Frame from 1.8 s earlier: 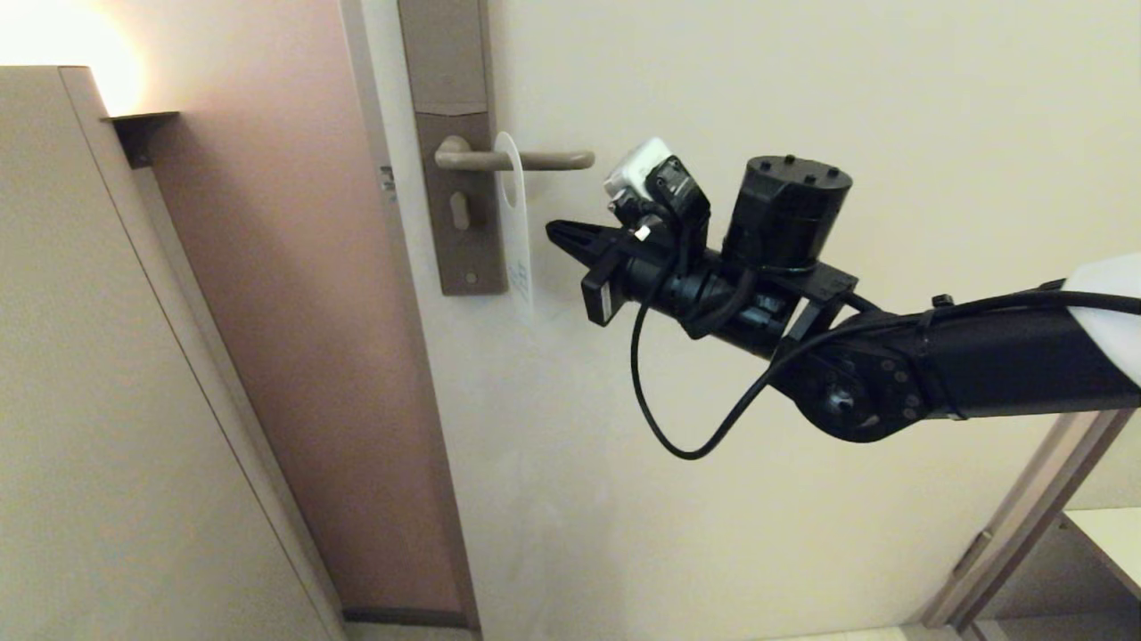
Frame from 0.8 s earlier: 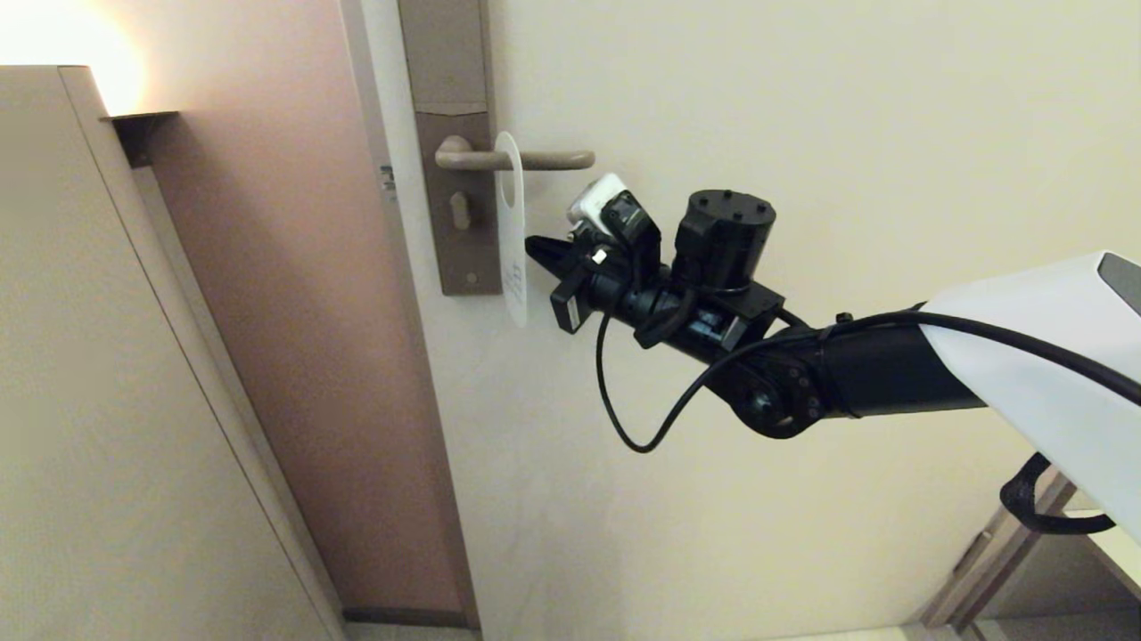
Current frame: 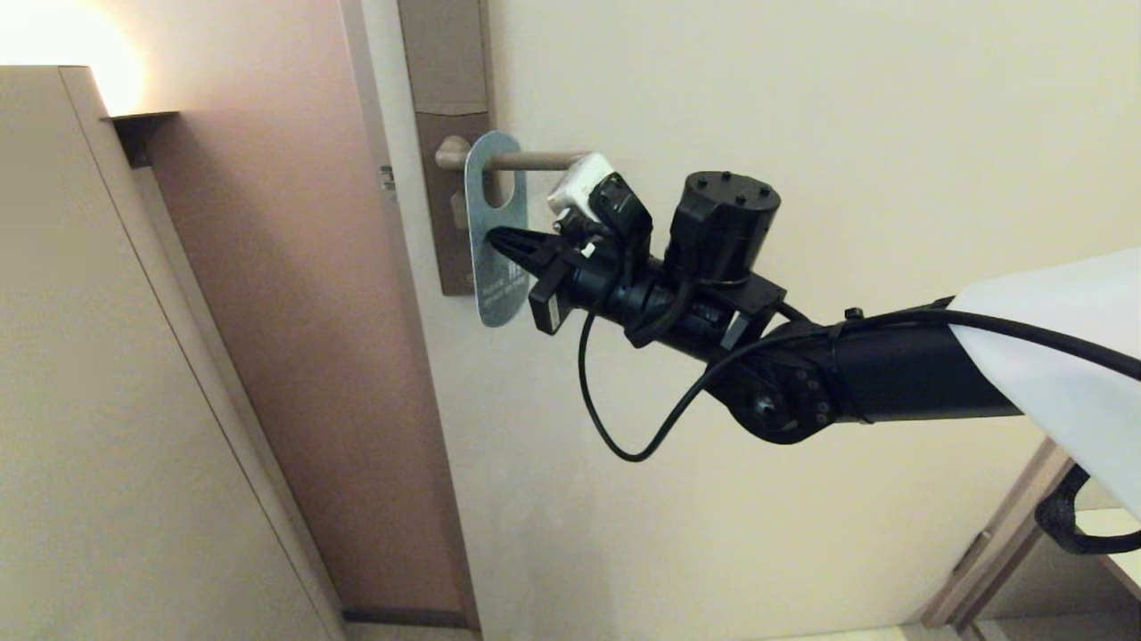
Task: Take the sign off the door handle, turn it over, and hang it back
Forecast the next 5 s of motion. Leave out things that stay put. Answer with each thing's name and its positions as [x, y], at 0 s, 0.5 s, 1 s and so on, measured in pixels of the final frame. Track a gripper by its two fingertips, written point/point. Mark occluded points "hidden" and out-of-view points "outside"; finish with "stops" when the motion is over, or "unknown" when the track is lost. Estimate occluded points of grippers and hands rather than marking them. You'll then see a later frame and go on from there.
blue do-not-disturb sign: [496, 228] [491, 225] [481, 222] [465, 228] [463, 227] [455, 225] stops
robot's right gripper: [494, 230]/[496, 229] [472, 223]/[473, 221] [474, 219]/[475, 217] [487, 224]/[488, 222] [469, 227]/[470, 225] [441, 235]/[443, 234] [447, 244]/[449, 243] [466, 245]/[467, 243] [473, 222]/[475, 221] [477, 224]/[478, 222] [493, 222]/[495, 220]

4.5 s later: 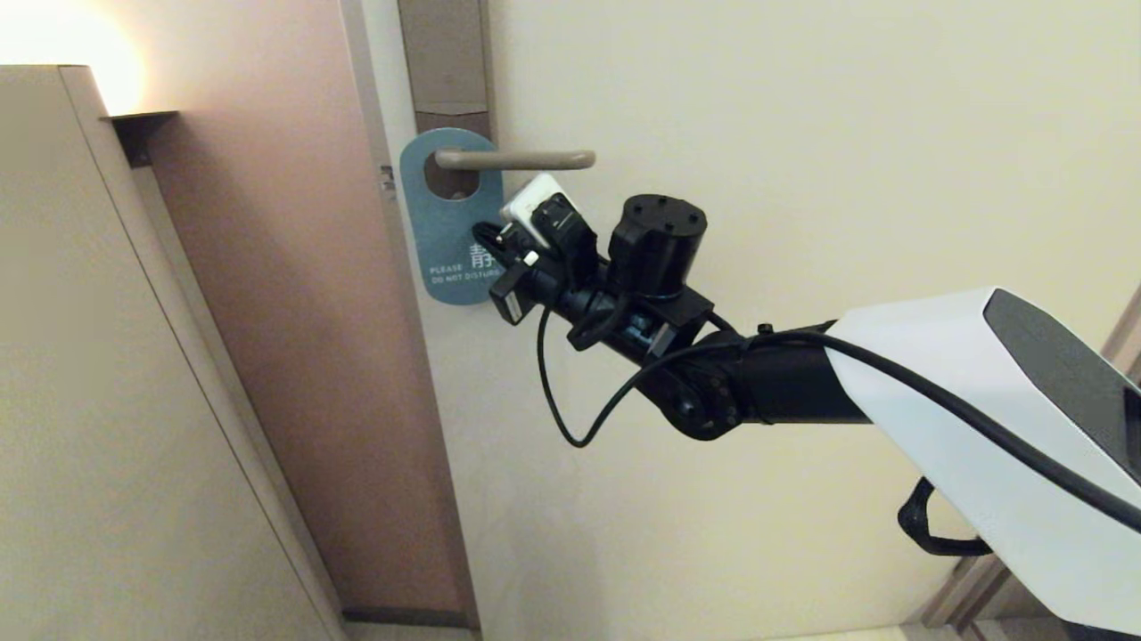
robot's right gripper: [477, 224]/[479, 223] [496, 221]/[497, 220] [527, 215]/[528, 214] [576, 239]/[577, 238] [667, 221]/[668, 220] [796, 190]/[798, 189] [919, 224]/[921, 223] [1023, 375]/[1025, 374] [1120, 530]/[1122, 529] [1133, 633]/[1136, 632] outside

